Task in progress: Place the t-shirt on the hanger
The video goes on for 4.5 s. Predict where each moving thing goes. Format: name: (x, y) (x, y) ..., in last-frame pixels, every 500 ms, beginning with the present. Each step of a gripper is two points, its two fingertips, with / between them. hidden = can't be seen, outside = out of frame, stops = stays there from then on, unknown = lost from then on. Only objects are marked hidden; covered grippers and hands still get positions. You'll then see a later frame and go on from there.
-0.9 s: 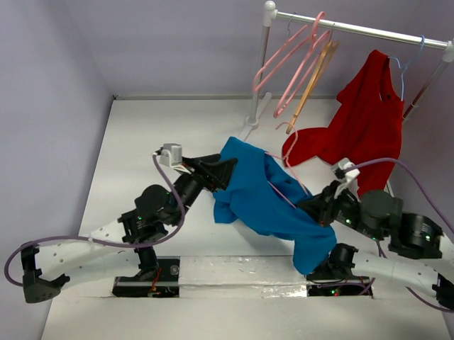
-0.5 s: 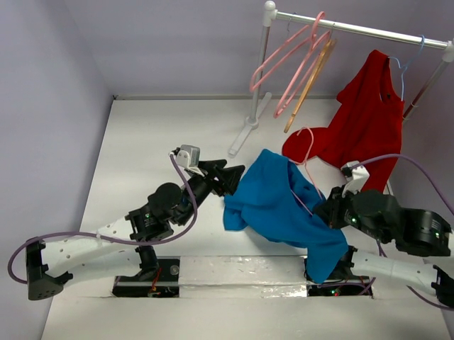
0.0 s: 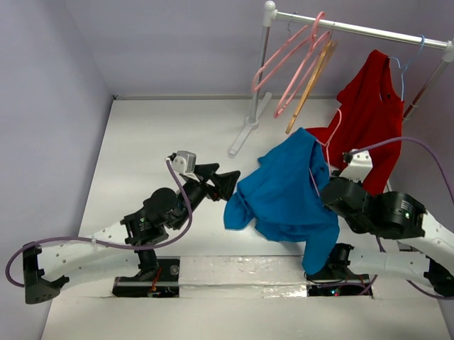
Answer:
blue t-shirt: (289, 194) (314, 160) (328, 135) (326, 138) (327, 133) (329, 128) (324, 135) (326, 133) (329, 132) (329, 132)
thin pink wire hanger: (319, 160) (345, 117) (362, 91) (359, 88) (362, 76) (364, 69) (358, 81) stops
robot's left gripper: (219, 164)/(237, 170) (215, 165)/(236, 173) (213, 164)/(234, 172) (211, 166)/(232, 175) (209, 165)/(231, 174) (207, 166)/(229, 174) (208, 166)/(230, 175) (207, 166)/(230, 174) (208, 167)/(232, 171) (218, 155)/(244, 158)
robot's right gripper: (325, 185)/(327, 185) (348, 148)/(350, 148) (362, 128)/(365, 128) (355, 131)/(357, 131) (370, 103)/(372, 104) (368, 96)/(370, 97) (356, 106)/(358, 106) (352, 101)/(381, 112) (328, 155)/(351, 152) (330, 179)/(353, 167)

